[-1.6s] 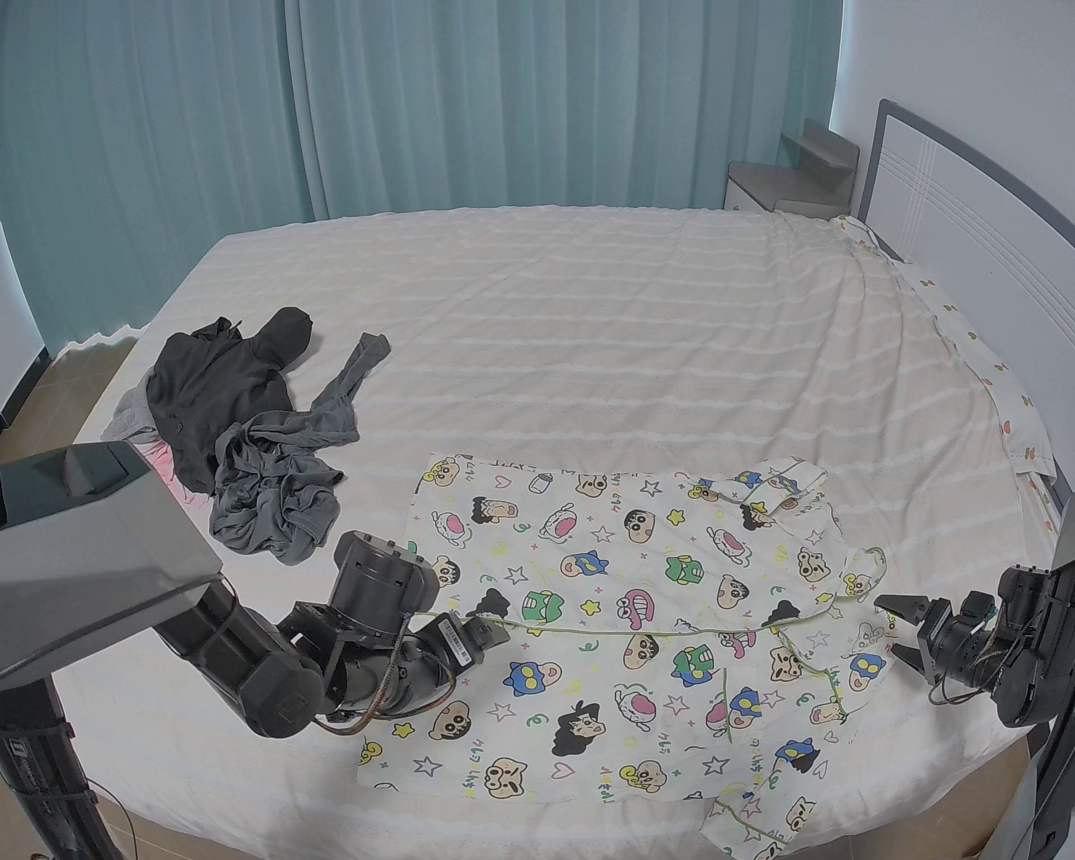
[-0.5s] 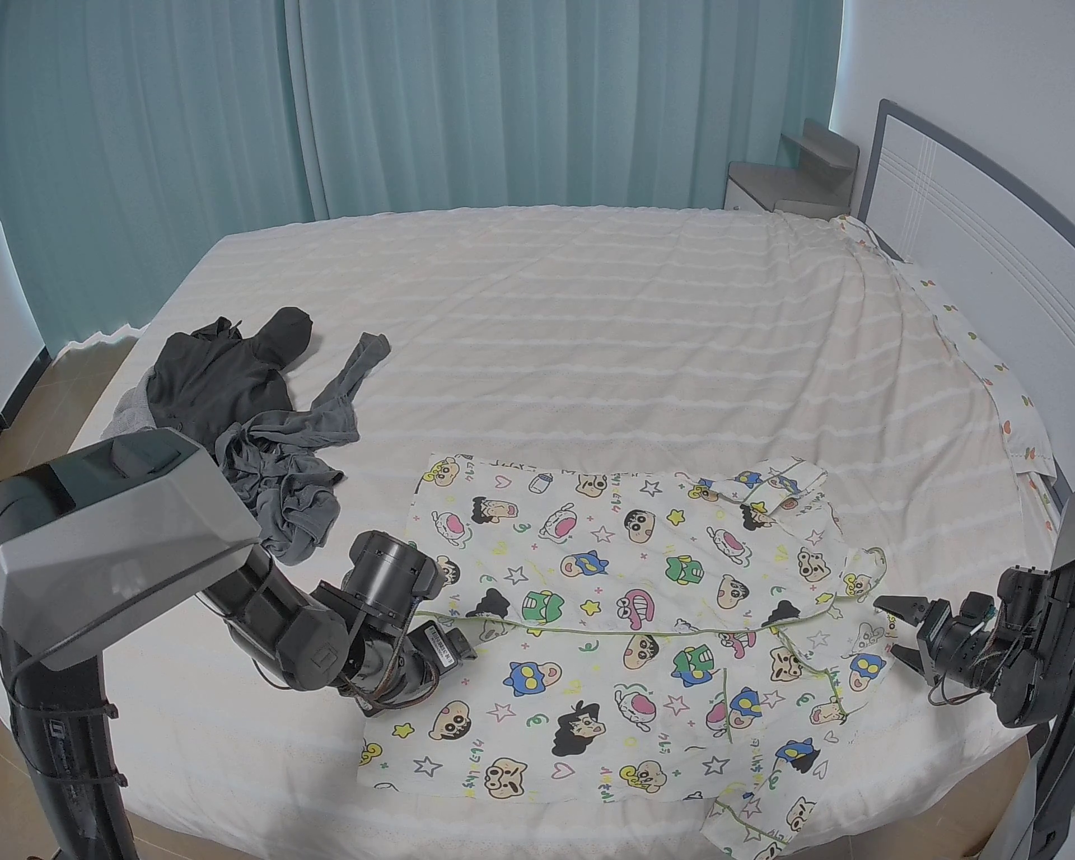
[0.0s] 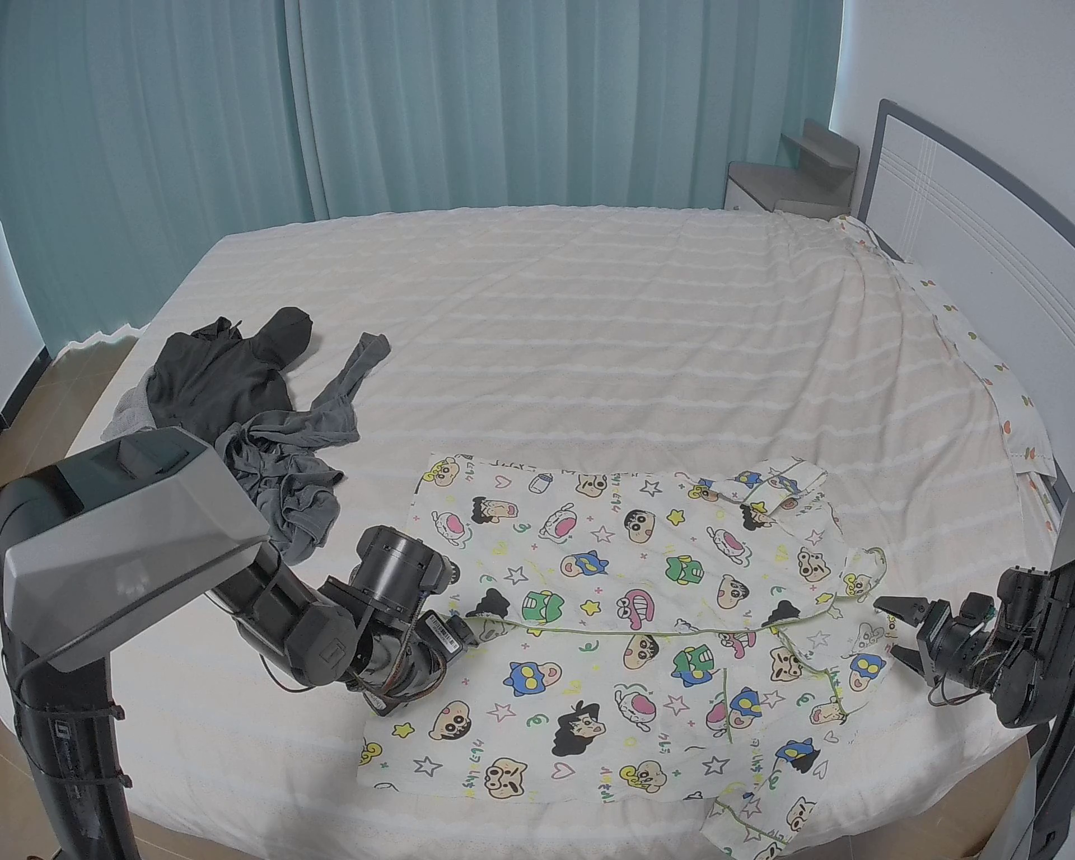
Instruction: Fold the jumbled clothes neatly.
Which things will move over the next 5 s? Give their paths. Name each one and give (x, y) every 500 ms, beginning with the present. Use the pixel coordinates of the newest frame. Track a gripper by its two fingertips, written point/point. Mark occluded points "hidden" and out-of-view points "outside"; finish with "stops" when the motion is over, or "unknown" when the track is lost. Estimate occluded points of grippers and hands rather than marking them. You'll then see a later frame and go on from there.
robot's left gripper: (410, 695)/(471, 640) (413, 707)/(469, 655) (441, 675)/(444, 673) (432, 671)/(435, 668) (402, 700)/(464, 644) (409, 712)/(476, 659) (445, 692)/(448, 690) (429, 672)/(432, 670) (420, 629)/(423, 627) (422, 650)/(425, 648) (417, 648)/(420, 645)

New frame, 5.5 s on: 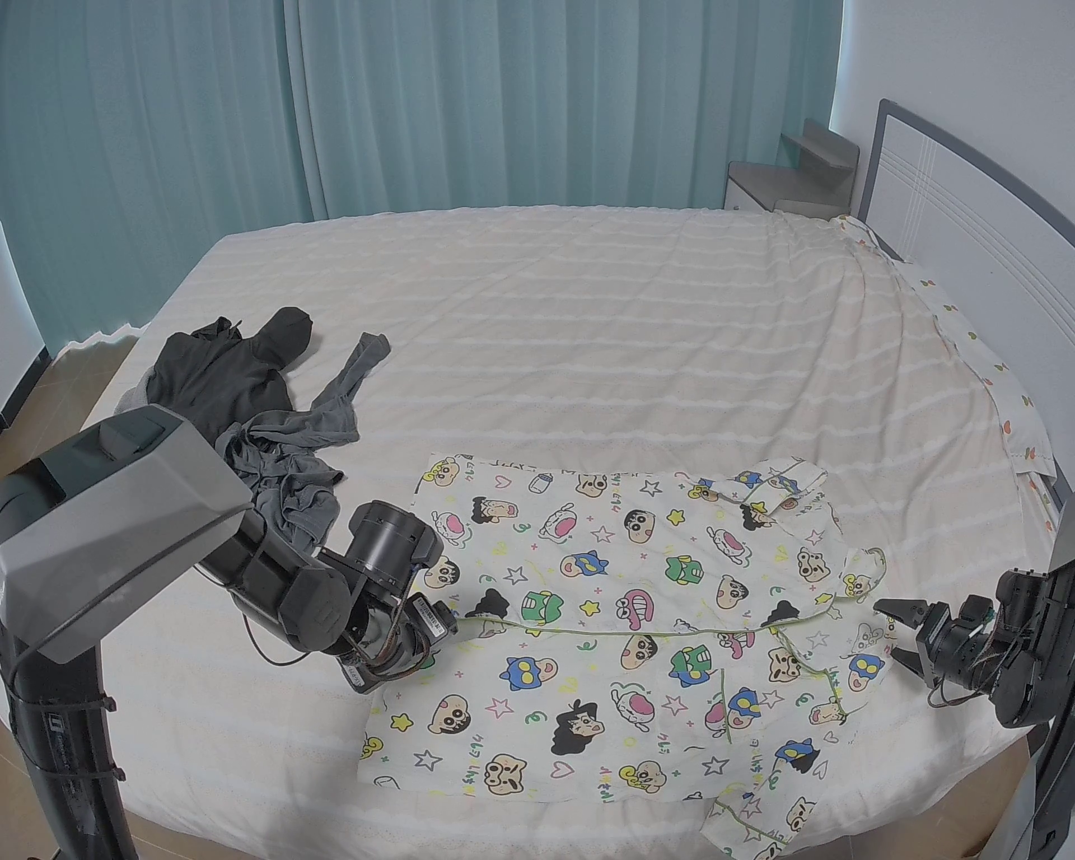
robot's left gripper: (384, 674)/(450, 627) (394, 682)/(460, 633) (426, 665)/(429, 663) (410, 627)/(414, 625) (405, 641)/(409, 639) (372, 674)/(424, 633) (366, 692)/(425, 636) (379, 690)/(432, 638) (393, 663)/(396, 661) (387, 652)/(395, 646) (352, 674)/(418, 622)

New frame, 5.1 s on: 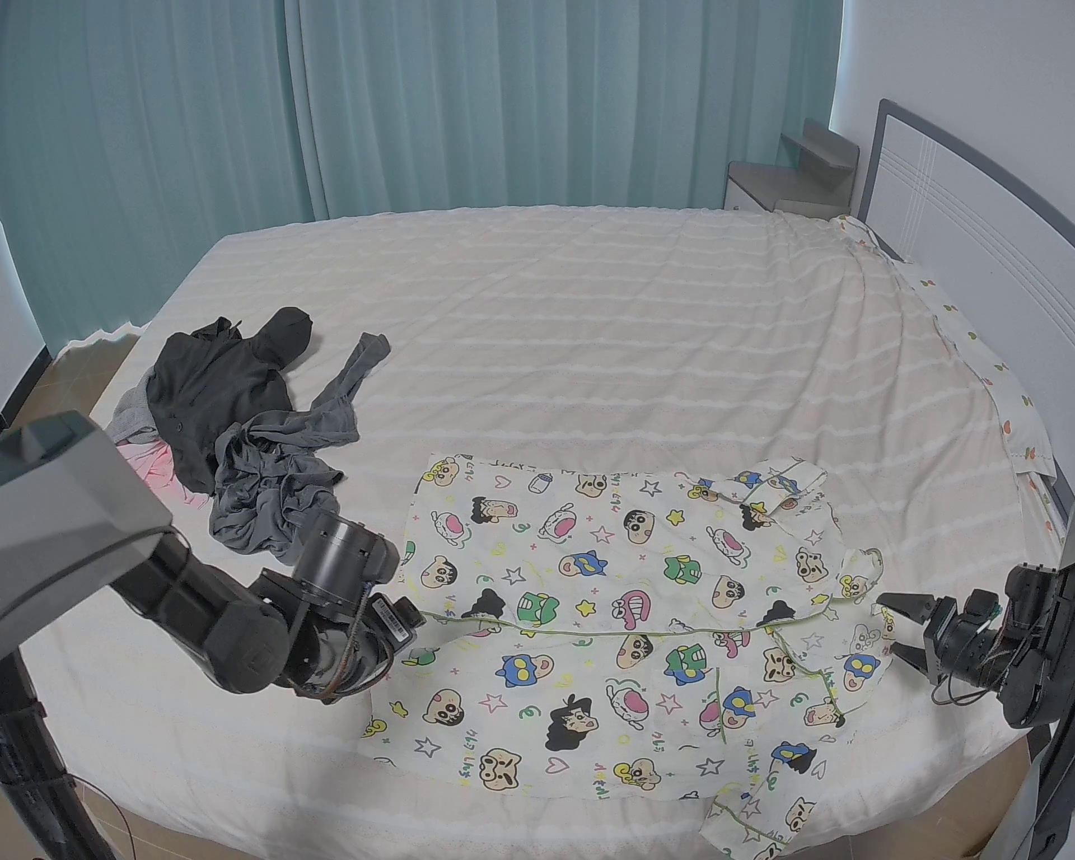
white cartoon-print pajama shirt: (625, 637) (625, 637) (627, 660) (627, 681) (628, 684) (630, 682) (631, 679) (633, 676) (632, 632) (629, 585) (628, 575)
robot's left gripper: (350, 673)/(416, 619) (334, 662)/(395, 595) (330, 659)/(382, 589) (334, 680)/(388, 614) (337, 689)/(392, 625) (337, 696)/(392, 633) (336, 702)/(392, 641) (337, 703)/(393, 642) (341, 708)/(398, 648) (348, 733)/(412, 681) (366, 706)/(428, 655)
robot's right gripper: (881, 590)/(894, 636) (829, 458)/(836, 519) (765, 446)/(783, 507) (767, 476)/(790, 535) (778, 500)/(802, 559) (757, 435)/(780, 493) (752, 346)/(775, 400) (796, 423)/(821, 479) (870, 562)/(895, 607) (871, 631)/(900, 661) (857, 649)/(884, 677)

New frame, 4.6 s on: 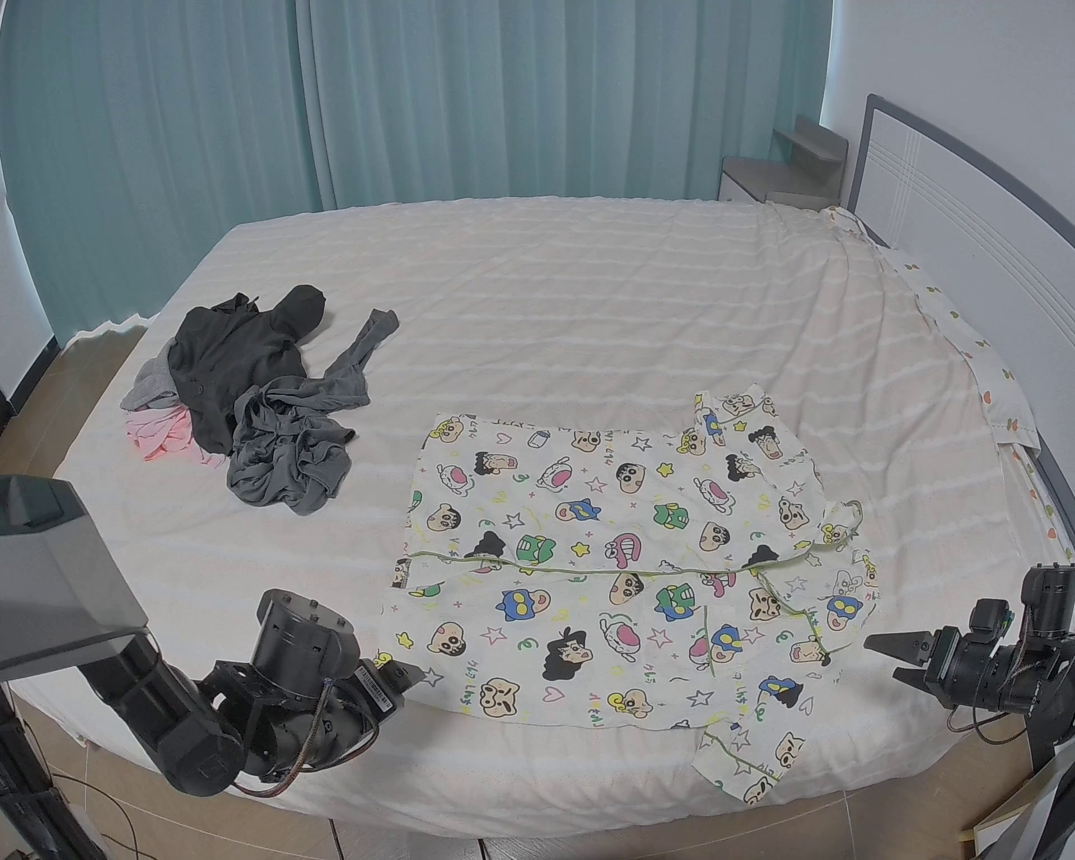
robot's left gripper: (355, 726)/(417, 673) (366, 704)/(428, 655) (373, 693)/(435, 645) (402, 674)/(405, 672) (392, 666)/(394, 664) (386, 670)/(389, 668) (386, 672)/(389, 669) (386, 673)/(389, 670) (386, 677)/(389, 675) (380, 681)/(383, 679) (373, 704)/(376, 702)
robot's right gripper: (868, 635)/(897, 665) (855, 651)/(882, 678) (851, 656)/(878, 682) (818, 713)/(858, 717) (758, 752)/(809, 743) (729, 758)/(787, 752) (720, 761)/(781, 765) (715, 742)/(771, 761) (748, 747)/(752, 748) (765, 746)/(768, 747) (785, 752)/(789, 753)

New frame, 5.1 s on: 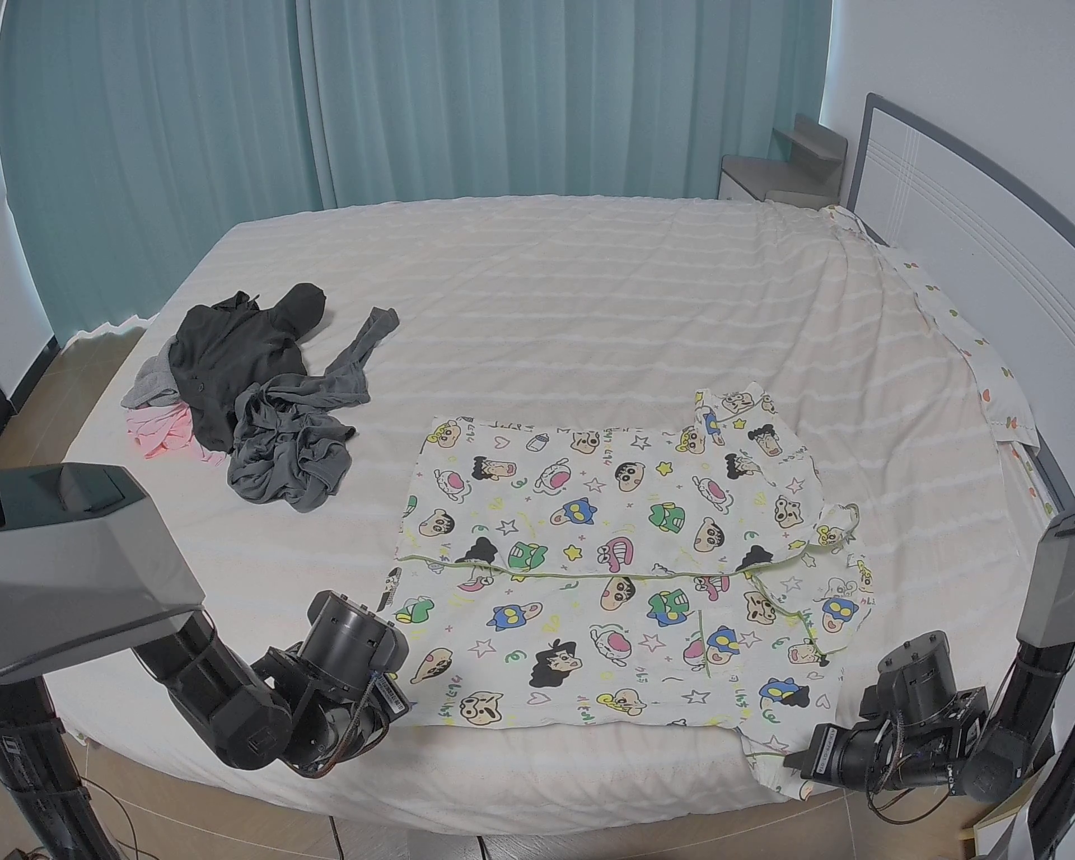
white cartoon-print pajama shirt: (625, 583) (623, 595) (621, 616) (623, 600) (625, 584) (627, 568) stops
robot's left gripper: (371, 708)/(374, 706) (373, 727)/(377, 725) (370, 751)/(374, 750) (385, 731)/(388, 729) (394, 654)/(397, 652) (402, 609)/(405, 606) (404, 600)/(407, 598) (406, 595)/(409, 593) (413, 597)/(416, 595) (383, 621)/(445, 570) (352, 612)/(413, 557)
robot's right gripper: (787, 754)/(791, 755) (797, 778)/(801, 779) (811, 800)/(814, 801) (811, 761)/(814, 761) (814, 667)/(817, 669) (808, 613)/(811, 615) (800, 592)/(802, 594) (800, 586)/(803, 589) (804, 589)/(807, 592) (804, 587)/(807, 589) (811, 578)/(818, 585)

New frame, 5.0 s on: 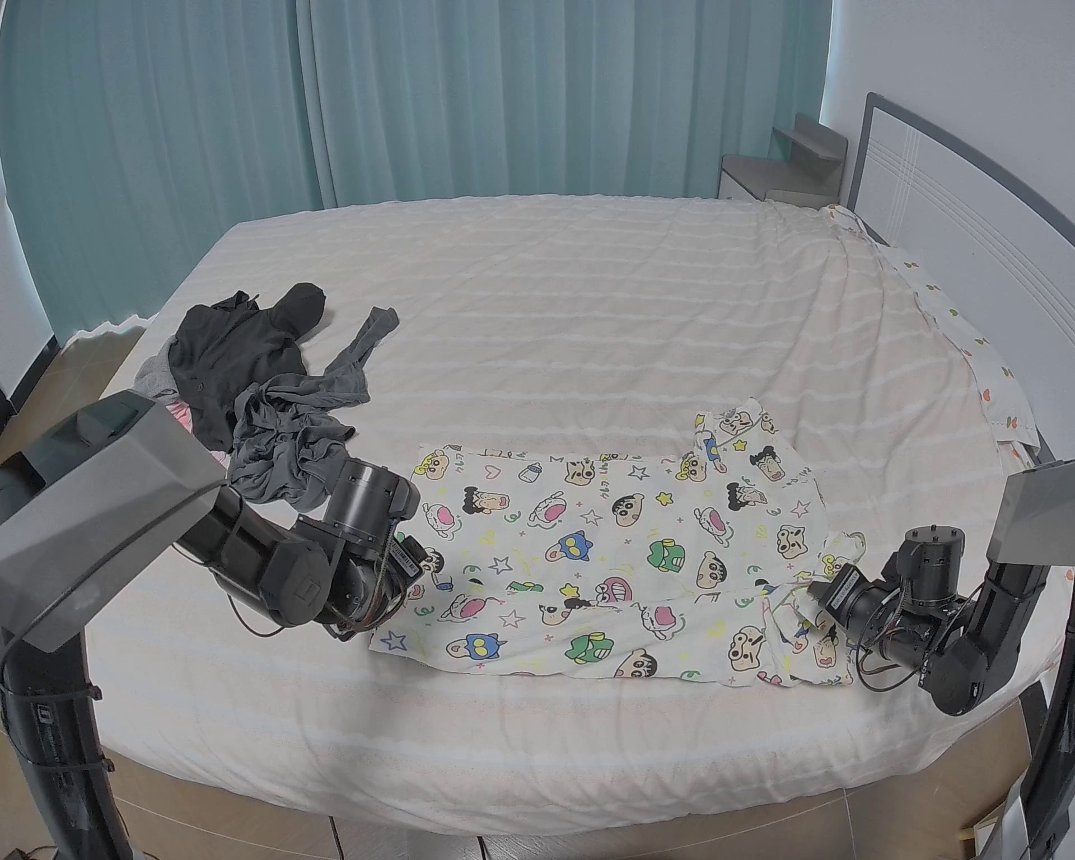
robot's left gripper: (352, 612)/(413, 557) (324, 649)/(375, 585) (334, 695)/(376, 623) (335, 712)/(376, 645) (337, 719)/(379, 653) (336, 721)/(380, 657) stops
robot's right gripper: (811, 578)/(818, 585) (820, 530)/(854, 575) (839, 581)/(867, 608) (831, 642)/(865, 644) (813, 650)/(847, 649) (823, 652)/(830, 652) (839, 646)/(841, 646) (852, 639)/(854, 639) (859, 636)/(861, 636) (856, 612)/(887, 621) (835, 552)/(855, 602)

